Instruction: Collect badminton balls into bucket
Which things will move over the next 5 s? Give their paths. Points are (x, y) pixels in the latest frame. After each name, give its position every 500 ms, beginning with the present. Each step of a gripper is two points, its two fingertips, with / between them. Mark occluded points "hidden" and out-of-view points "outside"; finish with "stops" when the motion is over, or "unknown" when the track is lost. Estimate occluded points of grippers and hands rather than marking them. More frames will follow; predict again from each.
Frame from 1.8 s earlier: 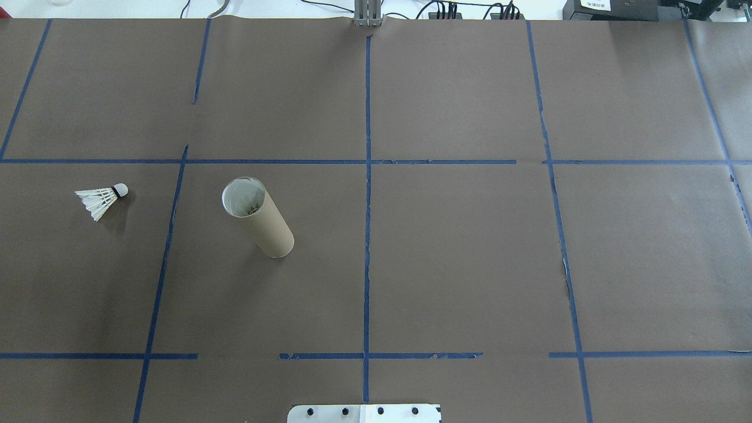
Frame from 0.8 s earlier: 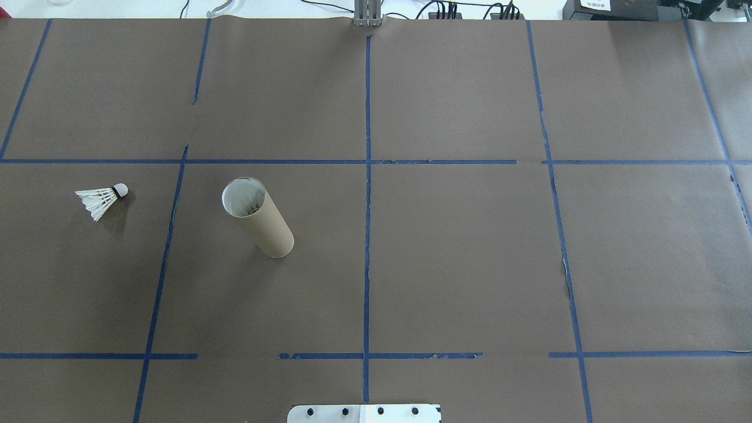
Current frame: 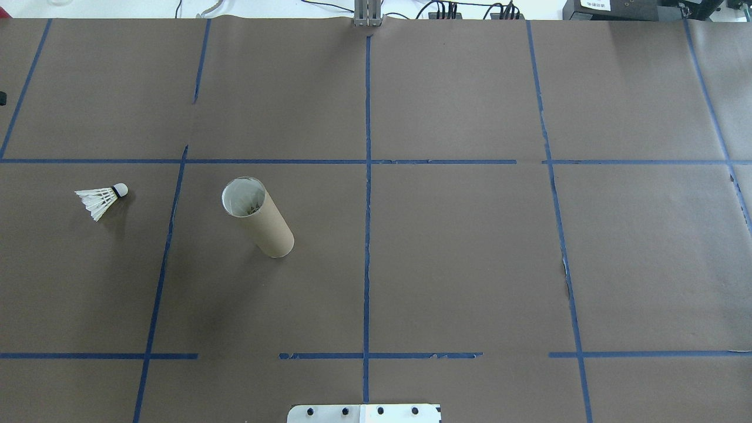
white feather shuttlecock: (102, 200) (102, 200) (102, 200) (102, 200) (102, 200) (102, 199) (105, 197) (114, 190) (125, 163) (122, 114) (98, 83)
black robot gripper: (6, 99)/(0, 120) (46, 134)/(15, 155) (74, 150)/(45, 175) (98, 164)/(72, 192) (112, 176)/(86, 203) (117, 180)/(91, 204) (119, 184)/(102, 196) (125, 181)/(117, 187) (136, 154)/(129, 160) (136, 104)/(129, 110) (116, 73)/(110, 79)

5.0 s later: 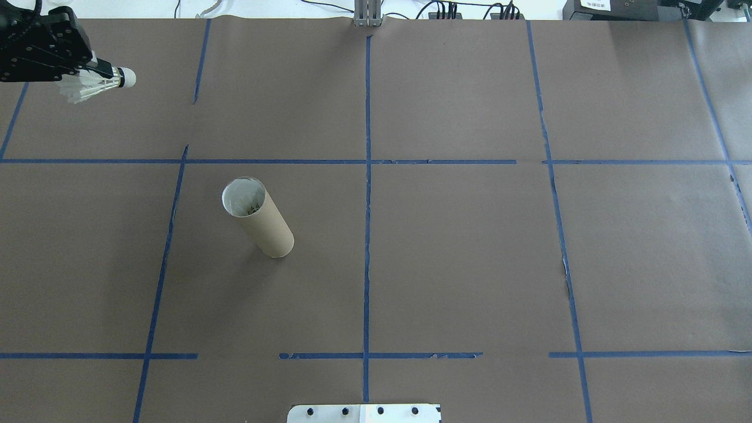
white feather shuttlecock: (95, 82) (78, 84) (99, 113) (133, 141) (192, 169) (209, 170) (236, 166) (241, 173) (245, 181) (245, 192) (244, 196)
black robot gripper: (113, 72)/(107, 78) (98, 76)/(93, 82) (124, 108)/(119, 113) (161, 139)/(154, 143) (218, 169)/(211, 173) (233, 171)/(226, 176) (253, 170)/(246, 175) (255, 178)/(248, 182) (258, 186)/(250, 190) (267, 197)/(247, 193) (292, 202)/(247, 183)

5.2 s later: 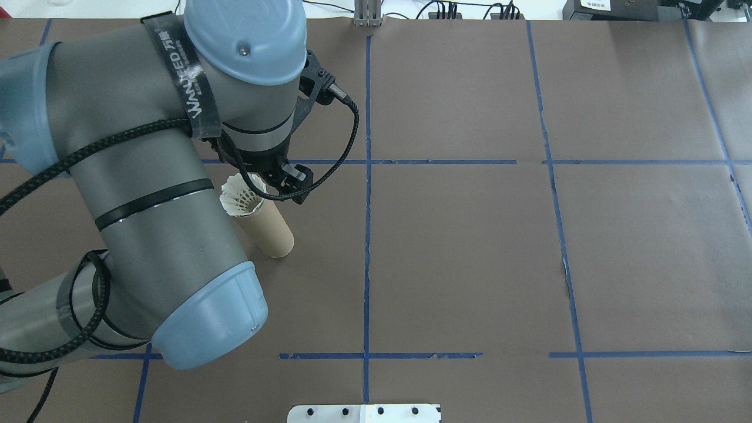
black robot gripper: (298, 200)/(251, 179) (274, 159)/(245, 142) (194, 103)/(184, 95) (99, 79)/(93, 86) outside outside outside outside outside outside outside

